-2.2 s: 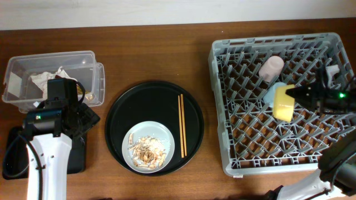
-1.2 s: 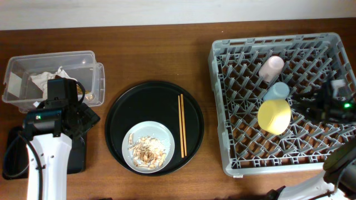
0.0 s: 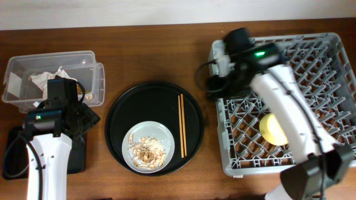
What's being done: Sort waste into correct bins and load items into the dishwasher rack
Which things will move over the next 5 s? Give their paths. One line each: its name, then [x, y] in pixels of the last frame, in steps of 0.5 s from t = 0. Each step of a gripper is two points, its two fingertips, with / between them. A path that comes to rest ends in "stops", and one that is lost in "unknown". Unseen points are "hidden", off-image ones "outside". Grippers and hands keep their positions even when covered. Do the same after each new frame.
wooden chopstick: [184, 125] [184, 125] [184, 125] [184, 125] [189, 124] [245, 83] [228, 119] [230, 119] hidden hidden [230, 119]
wooden chopstick: [181, 127] [181, 127] [181, 127] [181, 127] [181, 127] [181, 127] [181, 127] [181, 127] [183, 125] [192, 118] [201, 112]
robot's right gripper: [208, 98]/[225, 95] [182, 112]/[192, 109] [182, 117]/[189, 115] [183, 116]/[188, 115] [187, 114]/[188, 114] [244, 67]/[244, 67] [233, 81]/[238, 81] [189, 91]/[202, 89] [178, 120]/[188, 118] [185, 125]/[185, 125] [215, 82]/[215, 82]

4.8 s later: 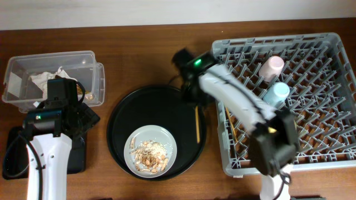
wooden chopstick: [197, 113] [207, 109] [217, 105] [226, 105] [228, 117] stops
robot's left gripper: [62, 143]/[87, 120] [62, 143]/[87, 120] [62, 143]/[87, 120] [62, 143]/[87, 120] [62, 143]/[87, 120] [68, 142]/[92, 119] [128, 134]/[150, 121] [159, 140]/[188, 139] [160, 135]/[184, 134] [169, 142]/[181, 140] [174, 144]/[174, 144]
robot's right gripper: [198, 101]/[198, 101] [249, 74]/[249, 74] [236, 92]/[237, 92] [225, 94]/[235, 93] [243, 76]/[271, 82] [281, 72]/[310, 84] stops

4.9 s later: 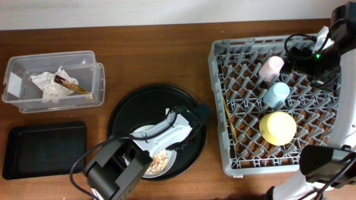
pale grey plate: [150, 151] [148, 149] [136, 136] [96, 123] [58, 124] [48, 126] [49, 129] [48, 127] [47, 126] [73, 125] [123, 121]
food scraps: [150, 156] [147, 154] [135, 142] [96, 131] [62, 130] [55, 134] [52, 152] [54, 152] stops
robot's left gripper: [172, 144]/[176, 143] [171, 144]/[171, 144] [165, 133]/[165, 133] [118, 109]/[118, 109] [74, 102]/[74, 102] [55, 103]/[55, 103] [43, 105]/[43, 105] [24, 108]/[24, 108] [25, 107]/[25, 107] [49, 104]/[49, 104] [148, 100]/[148, 100]

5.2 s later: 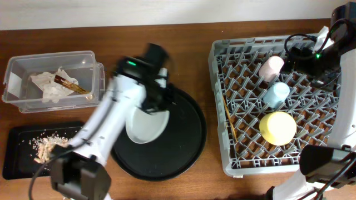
pale grey plate: [147, 119] [158, 128] [162, 132] [162, 132] [162, 132] [162, 132] [161, 132] [173, 116] [236, 70] [245, 56] [235, 57]
robot's left gripper: [170, 108]/[170, 108] [184, 128]/[189, 127] [131, 96]/[143, 92] [37, 123]/[61, 98] [30, 128]/[52, 102] stops
robot's right gripper: [281, 72]/[310, 84] [281, 72]/[310, 84] [281, 72]/[310, 84] [274, 65]/[300, 79] [190, 102]/[208, 98] [178, 132]/[194, 126] [183, 134]/[191, 133] [193, 123]/[193, 123] [271, 65]/[271, 65] [272, 59]/[272, 59] [262, 56]/[262, 56]

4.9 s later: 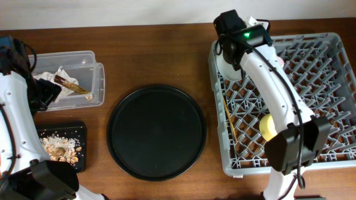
pale grey plate: [235, 57] [235, 57] [236, 56] [237, 56] [233, 58] [228, 61] stops
robot's right gripper: [260, 57]/[261, 57] [259, 58]/[259, 58] [236, 57]/[253, 58] [277, 43]/[279, 43] [254, 53]/[254, 53] [248, 46]/[248, 46] [266, 82]/[283, 86] [249, 163]/[279, 166] [247, 163]/[275, 165] [243, 144]/[271, 134] [237, 125]/[264, 117]

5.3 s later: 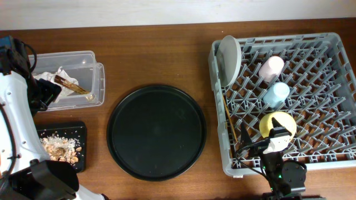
robot's left gripper: [31, 128]/[53, 102] [31, 128]/[53, 102] [31, 128]/[53, 102] [54, 132]/[74, 106] [85, 143]/[106, 125] [83, 140]/[107, 126] [86, 132]/[113, 124] [84, 130]/[113, 124] stops

